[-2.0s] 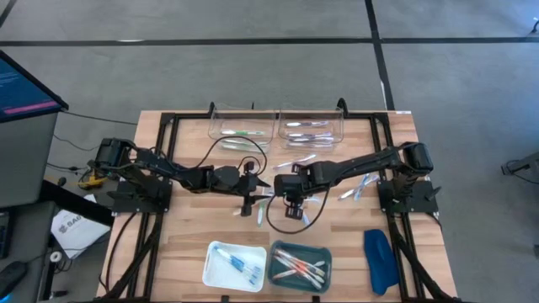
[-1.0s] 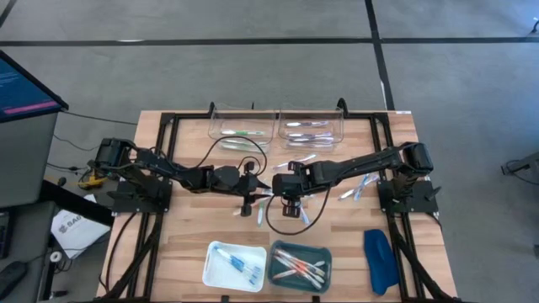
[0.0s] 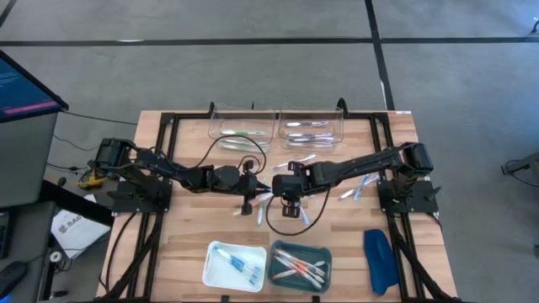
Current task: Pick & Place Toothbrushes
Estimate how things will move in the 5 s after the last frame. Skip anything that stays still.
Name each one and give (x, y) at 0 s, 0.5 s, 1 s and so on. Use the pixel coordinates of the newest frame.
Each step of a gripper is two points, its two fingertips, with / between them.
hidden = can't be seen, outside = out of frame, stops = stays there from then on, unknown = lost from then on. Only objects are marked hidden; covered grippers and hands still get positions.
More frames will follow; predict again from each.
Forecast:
blue toothbrush: (288, 194) (288, 194) (287, 194) (286, 194) (285, 196) (284, 197) (284, 197) (277, 193) (277, 197) (261, 205) (239, 210)
robot's left gripper: (270, 191)/(270, 192) (269, 191)/(269, 192) (269, 192)/(269, 193) (269, 192)/(269, 193) (267, 193)/(267, 193) (268, 196)/(268, 196) (269, 195)/(268, 196) (269, 194)/(269, 197) (254, 170)/(256, 178) (217, 142)/(222, 150) (208, 140)/(213, 148)
robot's right gripper: (283, 192)/(283, 191) (283, 192)/(283, 190) (284, 195)/(285, 191) (283, 198)/(286, 186) (289, 204)/(291, 190) (295, 205)/(298, 191) (296, 205)/(298, 197) (297, 205)/(297, 204) (294, 203)/(294, 203) (276, 209)/(276, 209) (252, 230)/(252, 230)

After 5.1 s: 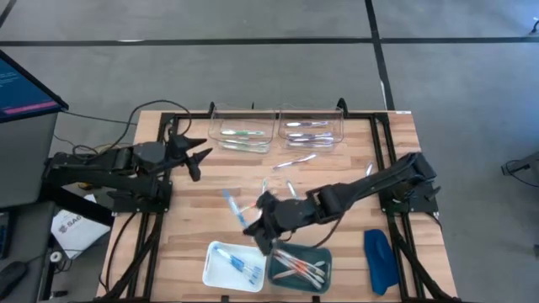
blue toothbrush: (236, 211) (229, 247) (233, 257) (237, 259) (241, 260) stops
robot's right gripper: (245, 232)/(246, 232) (239, 259)/(239, 259) (243, 267)/(243, 267) (247, 271)/(247, 270) (252, 267)/(253, 267) (255, 267)/(255, 266) (251, 270)/(252, 266) (247, 270)/(251, 259) (225, 271)/(226, 266) (234, 263)/(234, 263) (241, 259)/(241, 259)

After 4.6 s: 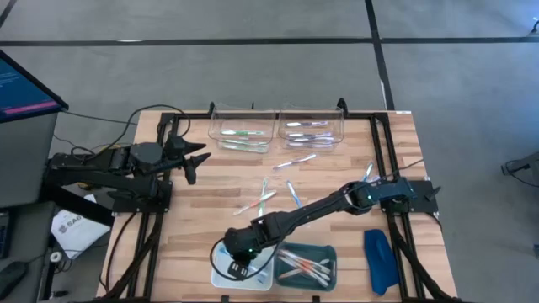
robot's left gripper: (207, 145)/(211, 153) (207, 145)/(211, 153) (207, 145)/(211, 153) (209, 146)/(213, 154) (214, 148)/(218, 155) (215, 148)/(220, 156) (216, 148)/(220, 156) (218, 152)/(222, 160) stops
robot's right gripper: (235, 262)/(235, 262) (241, 259)/(241, 259) (229, 261)/(229, 261) (230, 249)/(230, 249) (247, 227)/(247, 227) (266, 223)/(266, 223) (293, 204)/(293, 204) (274, 192)/(274, 192) (270, 203)/(270, 203) (270, 215)/(272, 214) (261, 198)/(273, 199)

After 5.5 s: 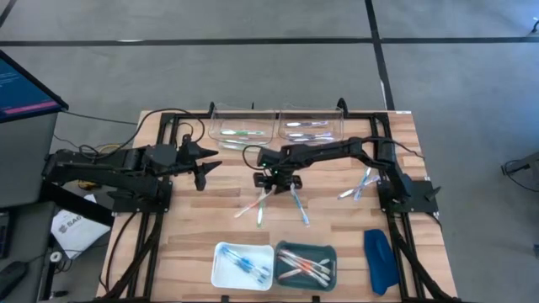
orange toothbrush: (254, 203) (252, 204) (250, 206) (249, 206) (250, 205) (251, 203) (262, 200) (280, 198) (291, 201) stops
green toothbrush: (262, 203) (262, 203) (262, 203) (262, 203) (262, 203) (263, 202) (268, 202) (280, 200) (292, 197) stops
robot's right gripper: (267, 194)/(274, 194) (263, 192)/(269, 193) (246, 200)/(251, 200) (248, 193)/(249, 192) (242, 200)/(242, 200) (228, 208)/(228, 208) (246, 212)/(246, 212) (269, 211)/(269, 211) (289, 208)/(289, 208) (282, 202)/(282, 202) (284, 200)/(284, 200)

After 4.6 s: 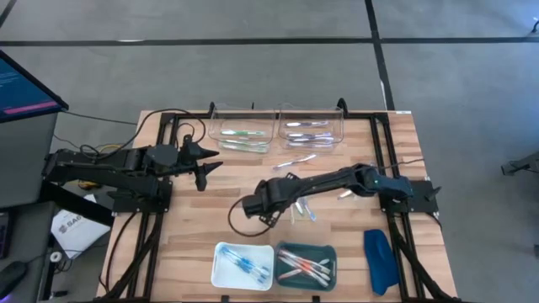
orange toothbrush: (291, 202) (291, 202) hidden (291, 202) (290, 202) (288, 201) (290, 217) (292, 237) (295, 251) (298, 255) (301, 259)
green toothbrush: (293, 195) (293, 195) (293, 195) (293, 195) hidden hidden hidden hidden (281, 196) stops
robot's right gripper: (282, 200)/(282, 200) (290, 203)/(290, 203) (284, 210)/(284, 210) (290, 197)/(293, 196) (283, 209)/(292, 205) (290, 208)/(292, 207) (284, 205)/(284, 205) (294, 215)/(294, 215) (310, 263)/(310, 263) (307, 266)/(307, 266) (311, 265)/(311, 265)

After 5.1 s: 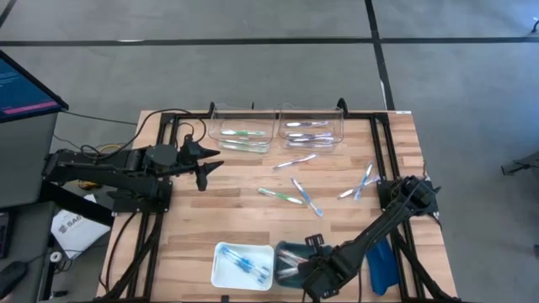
robot's right gripper: (313, 266)/(313, 266) (311, 265)/(311, 265) (309, 265)/(308, 258) (298, 275)/(297, 259) (285, 272)/(285, 255) (287, 264)/(285, 248) (312, 245)/(311, 229) (317, 239)/(317, 225) (333, 232)/(336, 218) (344, 216)/(348, 204) (342, 217)/(346, 205)

